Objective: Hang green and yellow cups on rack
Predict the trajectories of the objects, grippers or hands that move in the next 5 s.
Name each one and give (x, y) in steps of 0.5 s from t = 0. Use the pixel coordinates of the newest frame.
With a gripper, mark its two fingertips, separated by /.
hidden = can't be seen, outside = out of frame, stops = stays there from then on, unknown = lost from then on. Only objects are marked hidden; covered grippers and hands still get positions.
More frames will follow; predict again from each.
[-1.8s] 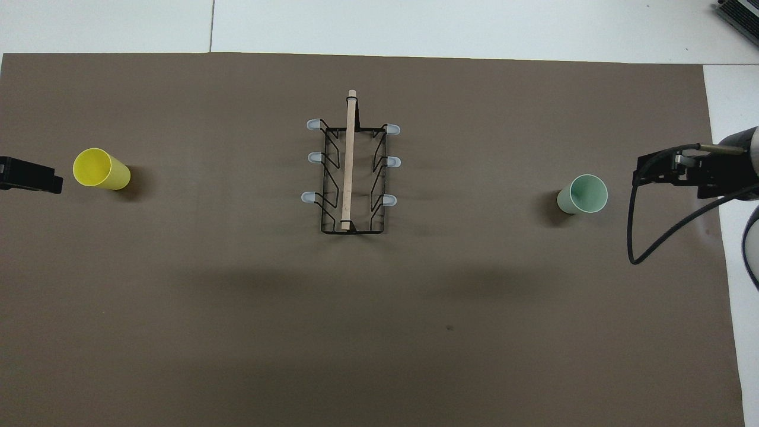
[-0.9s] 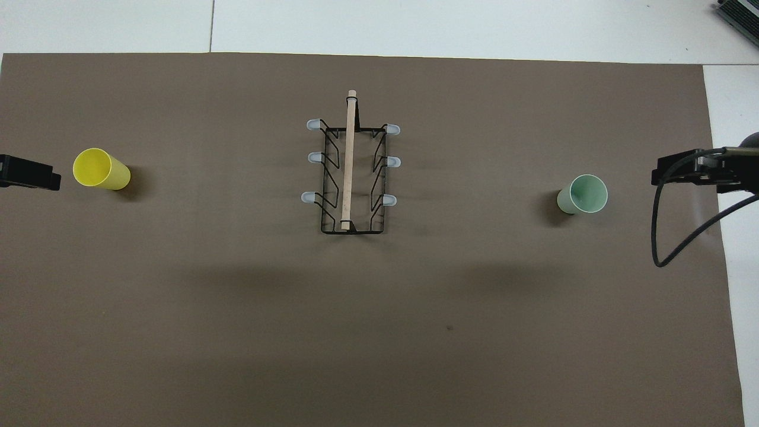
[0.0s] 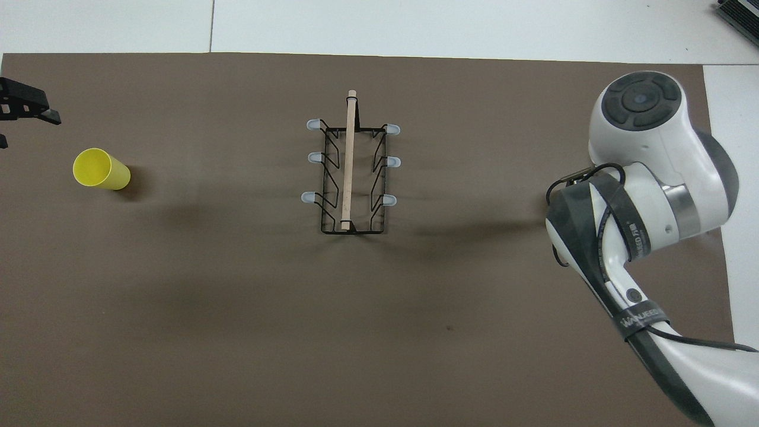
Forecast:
yellow cup: (102, 170) (102, 170) (102, 170) (102, 170) (103, 170) (103, 170) (103, 170) (104, 167) (106, 160) (99, 145) (95, 131)
robot's left gripper: (50, 118)/outside (48, 102)/(19, 143) (52, 109)/(37, 153) (60, 122)/(55, 165) (77, 139)/(82, 180) (89, 153)/(101, 192) (98, 157)/(117, 192) (102, 151)/(121, 186) (109, 150)/(124, 175) (94, 125)/(111, 154) (96, 113)/(107, 148)
robot's right gripper: (642, 176)/(589, 192) (638, 169)/(584, 184) (627, 180)/(574, 193) (626, 181)/(582, 210) (596, 183)/(570, 223) (589, 178)/(583, 223) (547, 177)/(552, 220) (545, 187)/(550, 228) (561, 191)/(568, 231) (565, 185)/(576, 224) (581, 176)/(594, 214)

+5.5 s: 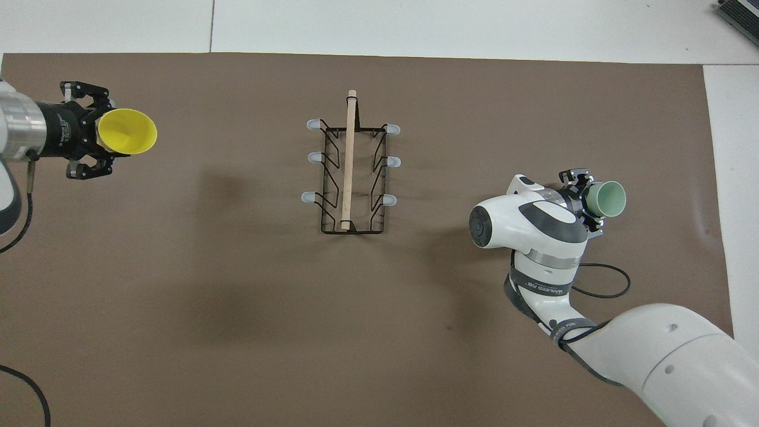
yellow cup: (126, 133) (183, 142) (229, 150) (239, 160) (264, 174) (286, 186) (307, 194) (317, 197) stops
pale green cup: (605, 199) hidden hidden (472, 151) (433, 121) (412, 118) (433, 135) (438, 155) (414, 184) (397, 194) (392, 188)
robot's left gripper: (121, 113)/(123, 150) (176, 116)/(168, 152) (214, 127)/(198, 160) (250, 142)/(227, 171) (277, 156)/(252, 181) (295, 164)/(270, 188) (313, 169)/(277, 201) (297, 157)/(258, 191) (238, 130)/(193, 157) (198, 118)/(147, 138) (161, 116)/(105, 128)
robot's right gripper: (599, 182)/(606, 211) (605, 172)/(604, 203) (551, 157)/(539, 188) (484, 147)/(462, 175) (444, 110)/(416, 135) (407, 114)/(375, 131) (441, 125)/(415, 149) (437, 143)/(412, 167) (405, 177)/(380, 200) (398, 184)/(374, 206) (391, 174)/(366, 195)

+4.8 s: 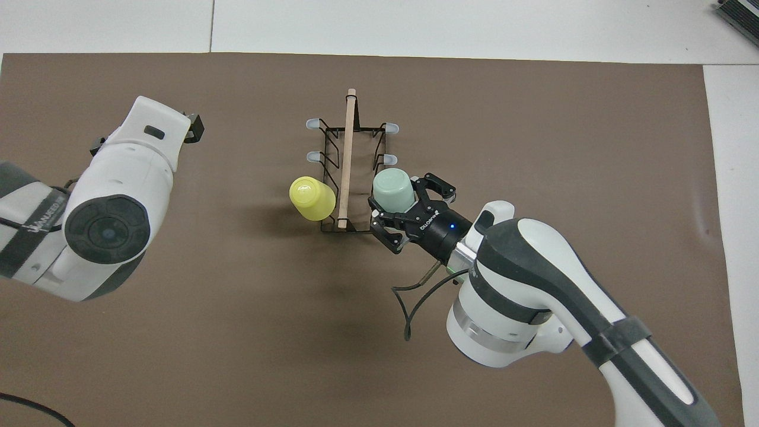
pale green cup: (394, 191) (390, 184) (390, 187) (387, 193) (394, 201) (388, 204) stops
robot's left gripper: (180, 116)/(125, 130) (138, 118)/(79, 125) (111, 127)/(52, 131) (72, 163)/(9, 160) (48, 184)/outside (50, 193)/outside (52, 198)/outside stops
robot's right gripper: (394, 178)/(369, 200) (390, 171)/(365, 192) (391, 173)/(366, 194) (388, 179)/(363, 199) (394, 184)/(370, 204) (401, 182)/(367, 210) (408, 172)/(370, 199) (434, 141)/(391, 172) (475, 104)/(433, 143) (521, 69)/(481, 114) (569, 69)/(543, 123)

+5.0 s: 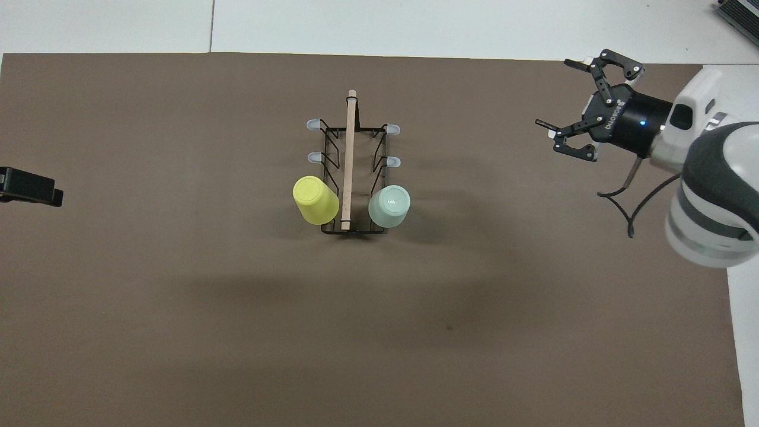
robot's right gripper: (564, 65)/(536, 119) (593, 88)/(570, 140) (605, 119)/(571, 153) (621, 153)/(577, 169) (661, 174)/(610, 184) (682, 175)/(630, 182) (679, 170)/(623, 173) (683, 172)/(627, 171) (692, 173)/(636, 171) (699, 174)/(642, 171) (690, 173)/(633, 171)

